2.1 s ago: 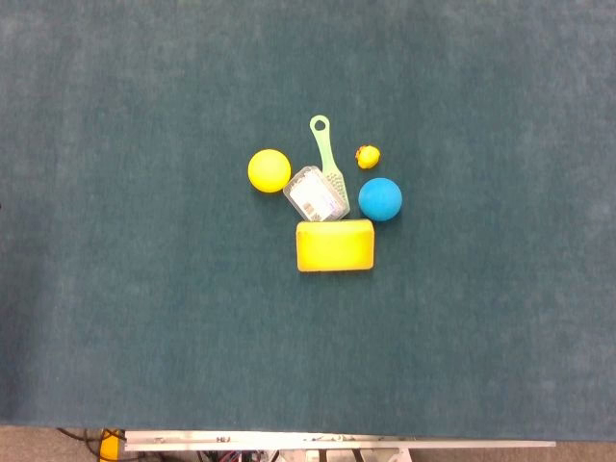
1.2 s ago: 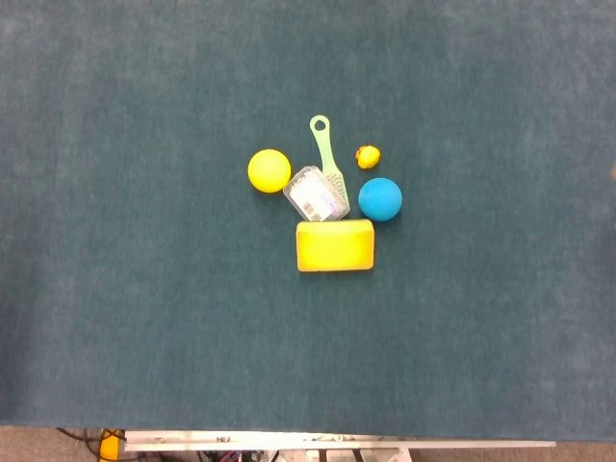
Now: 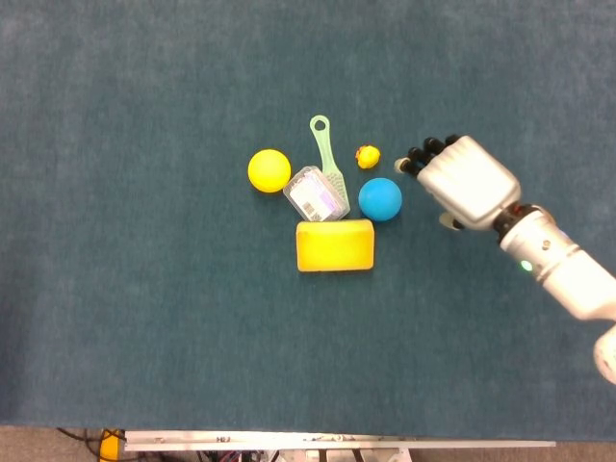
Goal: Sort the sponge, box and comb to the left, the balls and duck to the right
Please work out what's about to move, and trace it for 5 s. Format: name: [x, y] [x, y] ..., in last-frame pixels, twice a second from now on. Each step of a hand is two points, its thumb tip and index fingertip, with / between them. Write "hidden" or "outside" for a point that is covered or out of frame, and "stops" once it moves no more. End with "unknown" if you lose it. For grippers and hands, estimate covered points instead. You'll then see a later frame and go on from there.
blue ball: [380, 199] [380, 199] [381, 201] [408, 193] [433, 182] [424, 180] hidden [440, 192] stops
yellow sponge: [335, 245] [335, 245] [335, 245] [335, 245] [335, 245] [335, 245] [335, 245] [335, 245] [335, 245] [336, 247] [351, 254]
right robot hand: [442, 218]/[398, 167] [411, 220]/[368, 172] [400, 225]/[358, 179] [424, 215]/[382, 166] [448, 206]/[407, 153] [437, 213]/[384, 147] [393, 236]/[329, 171] [359, 255]/[288, 200] [342, 264]/[269, 215] [345, 271]/[276, 229] [353, 277]/[296, 244]

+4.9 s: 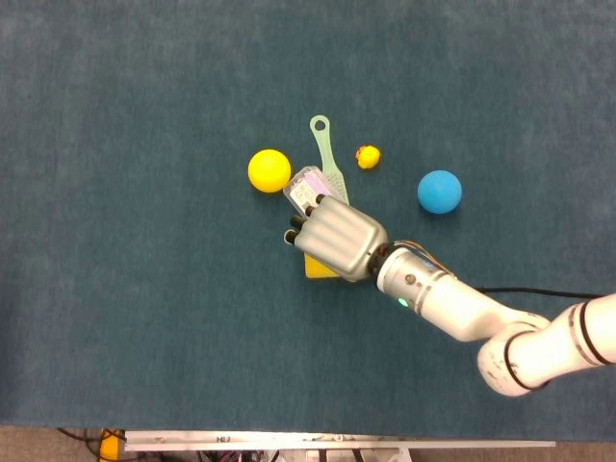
yellow sponge: [343, 252] [380, 262] [405, 267] [418, 268] [407, 262] [342, 256] [284, 258] [233, 249] [217, 230] stops
right robot hand: [346, 274]/[289, 239] [378, 285]/[326, 264] [403, 293]/[357, 273] [417, 297]/[372, 275] [393, 291]/[362, 264] [329, 283]/[299, 253] [273, 285]/[242, 255] [262, 271]/[213, 232] [283, 241]/[228, 193] [297, 218]/[247, 168] [288, 204]/[242, 153]

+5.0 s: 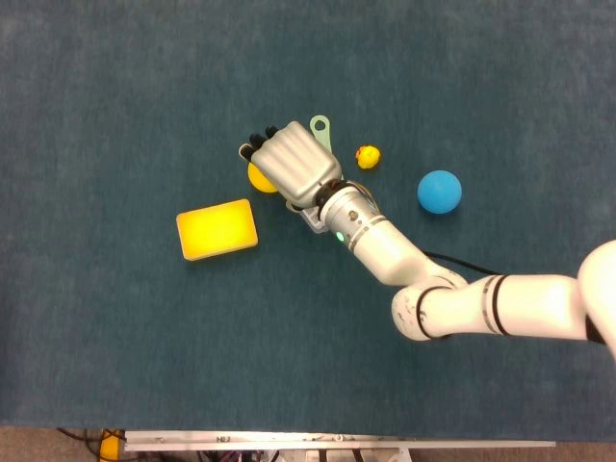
yellow ball: [269, 170] [279, 173] [290, 175] [327, 165] [400, 199] [438, 236] [437, 242] stops
clear plastic box: [316, 199] [323, 207] [327, 214] stops
right robot hand: [288, 204]/[242, 153] [281, 203]/[244, 157] [282, 201]/[253, 163] [319, 192]/[293, 152] [395, 226]/[368, 186] [436, 263]/[402, 228] [437, 269]/[397, 236] [437, 263]/[391, 224] [438, 237]/[398, 193] [413, 216]/[390, 163] [364, 201]/[356, 146]

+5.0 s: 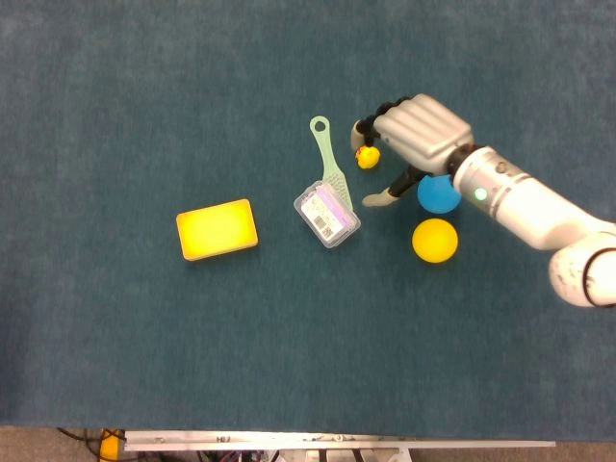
small yellow rubber duck: [368, 157] [368, 157] [369, 158] [398, 179] [381, 205] [383, 200] hidden hidden [383, 200] hidden [383, 200]
clear plastic box: [327, 214] [327, 214] [327, 214] [327, 214] [327, 214] [327, 214] [315, 221] [313, 222] [313, 222] [304, 232] [288, 254]
light green comb brush: [331, 167] [331, 167] [331, 167] [331, 167] [331, 167] [331, 167] [331, 167] [331, 167] [331, 167] [309, 183] [277, 210]
right robot hand: [364, 201]/[356, 146] [351, 193]/[346, 142] [350, 196]/[348, 150] [385, 216]/[380, 168] [365, 226]/[354, 173] [356, 247]/[342, 195] [336, 261]/[322, 209] [312, 259]/[297, 205] [335, 238]/[327, 188] [326, 245]/[318, 197] [298, 268]/[286, 219]

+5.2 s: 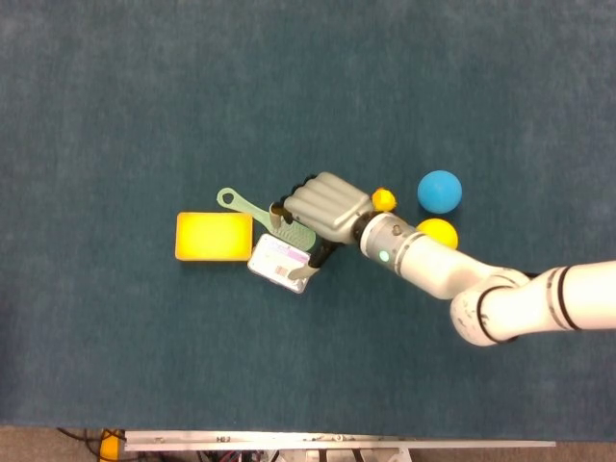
yellow sponge: [214, 237] [214, 237] [214, 237] [214, 237] [214, 237] [214, 237] [213, 237] [186, 229] [165, 221] stops
clear plastic box: [282, 263] [282, 263] [282, 263] [282, 263] [282, 263] [282, 263] [281, 262] [255, 247] [234, 236] stops
light green comb brush: [268, 219] [268, 219] [268, 219] [268, 219] [268, 219] [268, 219] [268, 219] [268, 216] [269, 214] [269, 214] [256, 208]
right robot hand: [290, 275]/[276, 225] [353, 232]/[343, 175] [454, 204]/[453, 137] [515, 200]/[521, 132] [538, 200]/[547, 135] [549, 202]/[559, 139] [555, 202]/[564, 141] [556, 202]/[567, 142] [561, 204]/[572, 143] [565, 207]/[577, 146] [567, 208]/[579, 147]
left robot hand: outside [8, 281]/[20, 244] [112, 282]/[131, 224] [214, 315]/[238, 252] [265, 339]/[298, 283] [279, 342]/[314, 290] [283, 340]/[316, 289] [261, 313]/[287, 262] [264, 295]/[289, 242] [284, 289]/[308, 237] [275, 277]/[294, 225]

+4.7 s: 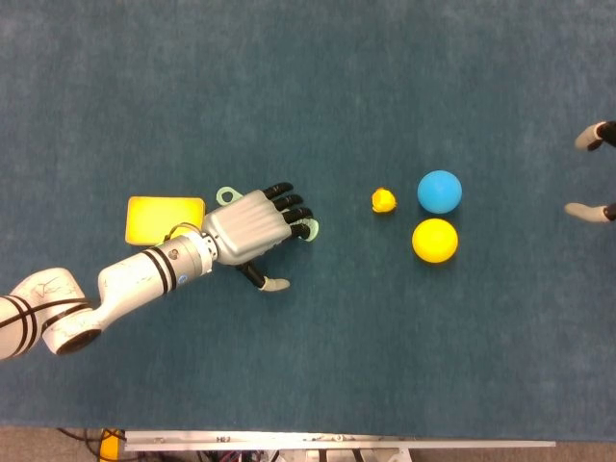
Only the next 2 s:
light green comb brush: [269, 214] [245, 203] [235, 191] stops
left robot hand: [288, 284]/[309, 233] [264, 270]/[281, 218] [252, 242]/[265, 189] [183, 211]/[213, 154] [79, 200]/[78, 132]

